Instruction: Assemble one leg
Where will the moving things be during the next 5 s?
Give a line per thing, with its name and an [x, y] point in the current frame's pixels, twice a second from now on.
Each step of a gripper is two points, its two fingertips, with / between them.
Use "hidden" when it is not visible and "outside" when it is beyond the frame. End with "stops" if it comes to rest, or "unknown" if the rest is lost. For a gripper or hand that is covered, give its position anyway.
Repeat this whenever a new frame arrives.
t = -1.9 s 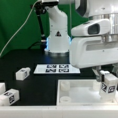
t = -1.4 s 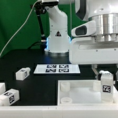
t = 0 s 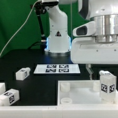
gripper: [96, 79]/outside [95, 80]/outside [95, 79]/[117, 77] [95, 77]/[116, 75] [99, 79]/[117, 74] [99, 81]/[117, 76] [104, 81]/[112, 78] [103, 80]/[113, 79] [106, 78]/[116, 81] [106, 79]/[115, 82] [102, 77]/outside

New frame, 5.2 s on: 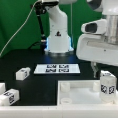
gripper: [100, 78]/outside [96, 80]/outside [97, 82]/outside [98, 82]/[115, 80] [102, 82]/[111, 81] [102, 81]/[113, 82] [103, 80]/[114, 83] [105, 80]/[113, 84] [100, 77]/outside [95, 79]/outside [92, 81]/[117, 82]

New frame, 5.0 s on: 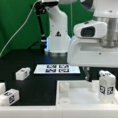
gripper: [92, 81]/[117, 82] [99, 81]/outside [104, 81]/[114, 81] [104, 81]/[115, 82] [103, 81]/[113, 84] [104, 81]/[111, 84] [99, 80]/outside [97, 82]/outside [95, 83]/outside [98, 84]/[113, 81] [100, 83]/[111, 82]

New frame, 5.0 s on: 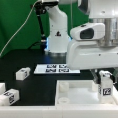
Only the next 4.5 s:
gripper: [100, 83]/[111, 82] [100, 82]/[111, 83] [102, 81]/[111, 84] [103, 81]/[110, 84] [98, 79]/outside [98, 81]/outside [96, 84]/outside [96, 85]/[115, 82] [101, 84]/[111, 83] [99, 84]/[110, 84]

